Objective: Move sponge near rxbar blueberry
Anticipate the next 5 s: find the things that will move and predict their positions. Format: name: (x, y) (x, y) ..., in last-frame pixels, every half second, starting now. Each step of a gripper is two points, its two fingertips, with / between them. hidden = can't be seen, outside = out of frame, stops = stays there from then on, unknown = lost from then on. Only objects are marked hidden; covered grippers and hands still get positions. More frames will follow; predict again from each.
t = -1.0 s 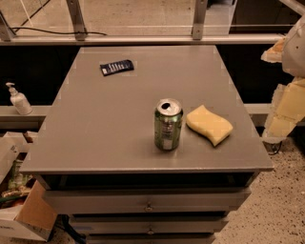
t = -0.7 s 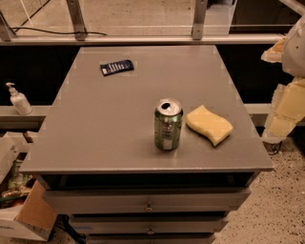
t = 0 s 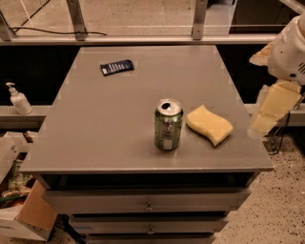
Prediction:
yellow sponge: (209, 125) (209, 125) (209, 125) (209, 125) (208, 124) (207, 120) (206, 112) (205, 103) (199, 91) (197, 70) (194, 68)
robot gripper with yellow fingers: (254, 134)/(251, 61) (236, 131)/(238, 69) (226, 129)/(233, 76) (221, 134)/(229, 83) (217, 139)/(223, 93) (214, 140)/(218, 102) (213, 132)/(217, 109) (214, 119)/(216, 99) (209, 106)/(211, 87) (206, 86)/(209, 66) (202, 83)/(205, 64)

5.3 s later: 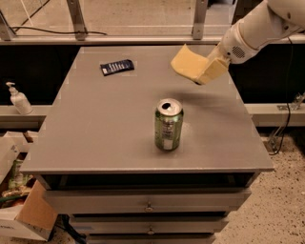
yellow sponge: (193, 66) (180, 65) (168, 63) (157, 61) (152, 60) (150, 60) (149, 59) (151, 61) stops
robot gripper with yellow fingers: (200, 81)/(203, 63) (187, 80)/(190, 62) (174, 78)/(178, 62) (163, 75)/(167, 60) (157, 73)/(161, 58) (156, 73)/(159, 58) (155, 71)/(158, 57) (149, 75)/(158, 51) (143, 81)/(158, 44) (147, 79)/(161, 44) (158, 74)/(174, 41)

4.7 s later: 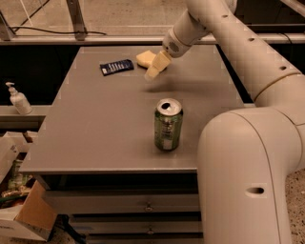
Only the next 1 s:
robot gripper with yellow fingers: (148, 78)/(163, 43) (164, 74)/(180, 40) (182, 71)/(198, 40)

